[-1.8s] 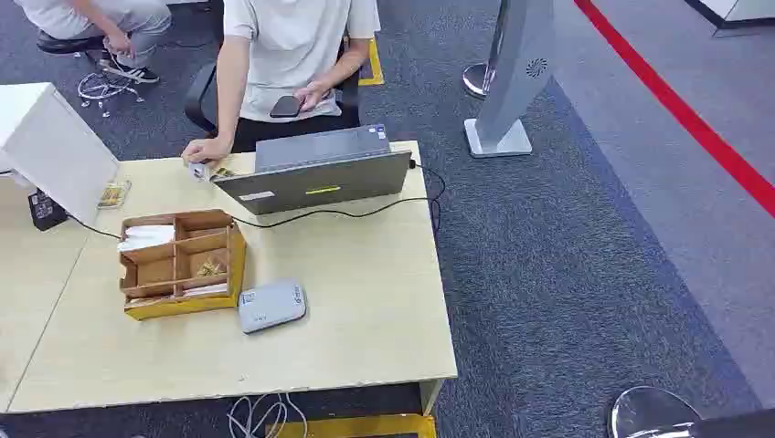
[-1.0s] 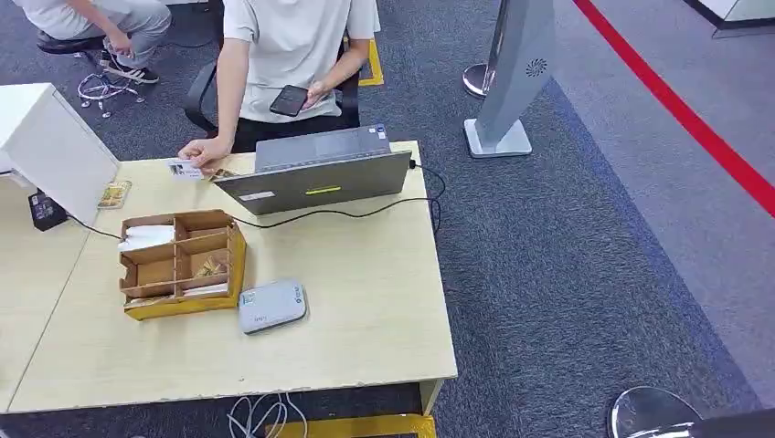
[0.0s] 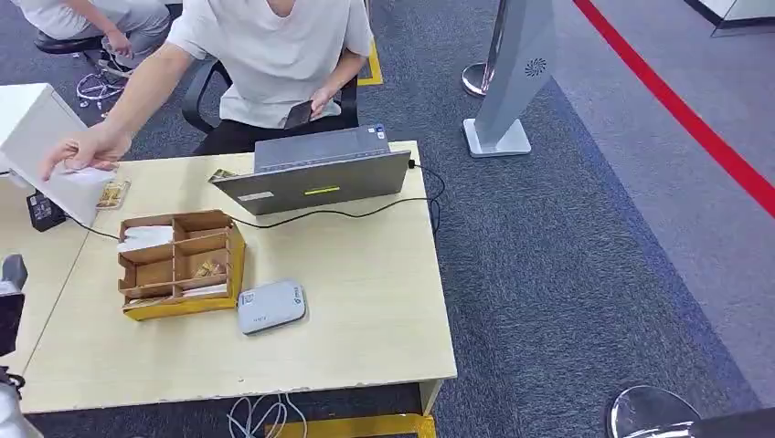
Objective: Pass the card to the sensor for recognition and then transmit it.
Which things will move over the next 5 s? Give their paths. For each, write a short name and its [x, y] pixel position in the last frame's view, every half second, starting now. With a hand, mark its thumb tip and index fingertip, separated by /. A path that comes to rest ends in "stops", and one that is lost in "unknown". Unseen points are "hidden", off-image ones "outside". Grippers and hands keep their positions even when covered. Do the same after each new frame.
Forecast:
white ID card: [87, 177] [65, 173] [42, 157] [28, 136] [98, 177] [238, 261] [254, 274] [259, 287] [247, 291] [244, 292] [233, 295]
robot hand: [14, 258]/[0, 248] [43, 212]/[17, 204] [47, 169]/[26, 159] [30, 143]/[25, 130] [101, 181]/[94, 169] [240, 262]/[236, 252] [257, 274]/[253, 264] [267, 288]/[262, 276] [250, 295]/[245, 283] [247, 297]/[241, 285] [236, 299]/[230, 287]
human hand on the left: [70, 167]/[45, 177] [60, 160]/[38, 167] [44, 145]/[27, 147] [87, 121]/[75, 122] [181, 125]/[174, 132] [201, 154]/[200, 161] [217, 152]/[197, 157] [217, 152]/[196, 157] [216, 152]/[196, 157] [220, 151]/[202, 157] [241, 144]/[229, 155]
human hand on the right: [314, 108]/[305, 119] [314, 108]/[307, 119] [314, 109]/[307, 120] [312, 108]/[306, 119] [310, 103]/[304, 116] [305, 97]/[303, 113] [304, 98]/[305, 114] [294, 101]/[303, 117] stops

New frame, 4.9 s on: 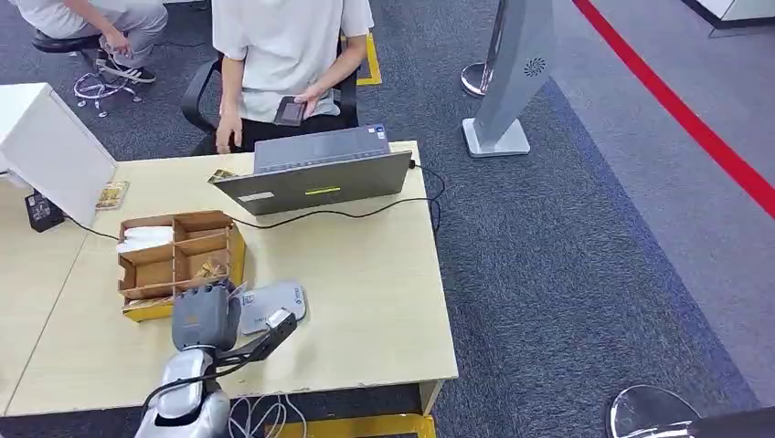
white ID card: [232, 294] [237, 297] [212, 276] [167, 239] [144, 204] [134, 171] [131, 149] [150, 168] [168, 186] stops
robot hand: [235, 299]/[229, 287] [240, 301]/[234, 288] [219, 276]/[213, 263] [180, 234]/[173, 220] [153, 199]/[143, 175] [135, 170]/[118, 129] [129, 162]/[108, 106] [177, 237]/[158, 175] [225, 313]/[208, 245] [195, 337]/[171, 271] [157, 339]/[125, 277]
human hand on the left: [237, 144]/[226, 155] [254, 145]/[241, 153] [240, 141]/[227, 148] [207, 134]/[195, 141] [177, 133]/[164, 140] [149, 137]/[136, 144] [130, 144]/[117, 151] [153, 160]/[140, 168] [175, 177]/[164, 185] [179, 180]/[166, 187] [183, 178]/[166, 187]
background person's hand: [127, 46]/[122, 53] [129, 48]/[125, 56] [130, 48]/[126, 56] [130, 47]/[126, 56] [129, 47]/[125, 56] [128, 47]/[124, 56] [127, 47]/[124, 56] [127, 47]/[124, 56] [127, 47]/[124, 56] [143, 21]/[139, 27] [155, 1]/[150, 6]

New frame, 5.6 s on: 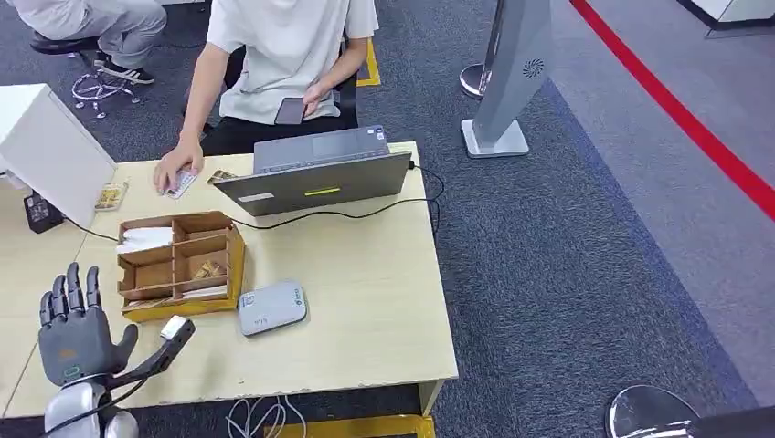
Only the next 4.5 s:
yellow card: [149, 300] [149, 300] [149, 300] [151, 300] [151, 299] [184, 283] [236, 270] [139, 155] [132, 149] [153, 155]
cardboard divider box: [182, 264] [182, 264] [182, 264] [180, 265] [163, 269] stops
robot hand: [132, 327]/[93, 267] [143, 316]/[106, 256] [152, 311]/[126, 265] [153, 304]/[148, 292] [155, 302]/[148, 290] [191, 284]/[185, 271] [242, 271]/[239, 258] [150, 152]/[144, 139] [128, 154]/[122, 138] [149, 184]/[130, 121]
human hand on the left: [193, 173]/[172, 189] [194, 171]/[167, 190] [193, 171]/[173, 188] [194, 172]/[173, 189] [194, 173]/[172, 189] [194, 173]/[173, 188] [172, 162]/[168, 183] [107, 94]/[128, 133] [131, 143]/[117, 145] [148, 151]/[136, 155]

